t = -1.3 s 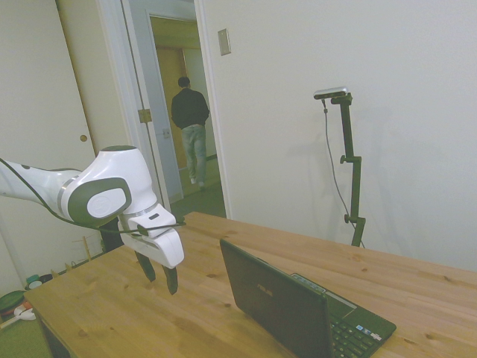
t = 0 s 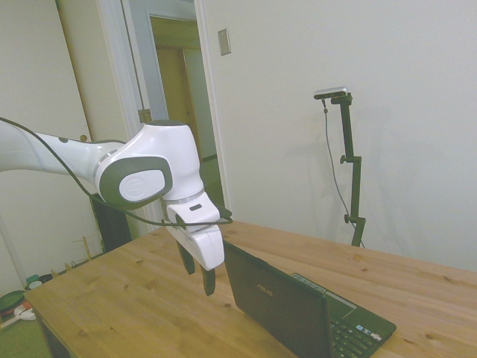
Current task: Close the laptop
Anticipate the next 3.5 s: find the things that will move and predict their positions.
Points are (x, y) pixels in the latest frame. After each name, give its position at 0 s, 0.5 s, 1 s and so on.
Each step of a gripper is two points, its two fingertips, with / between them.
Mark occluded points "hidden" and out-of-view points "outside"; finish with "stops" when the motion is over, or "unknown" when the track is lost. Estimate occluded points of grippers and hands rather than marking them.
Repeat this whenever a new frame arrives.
black laptop: (302, 310) (302, 310) (302, 310) (302, 310) (304, 308) (307, 307) (314, 308) (318, 316)
gripper: (210, 289)/(193, 269) (236, 304)/(218, 279) (253, 303)/(232, 278) (263, 300)/(243, 279) (268, 288)/(259, 280) (294, 265)/(293, 265) (323, 273)/(323, 273) (336, 296)/(336, 296)

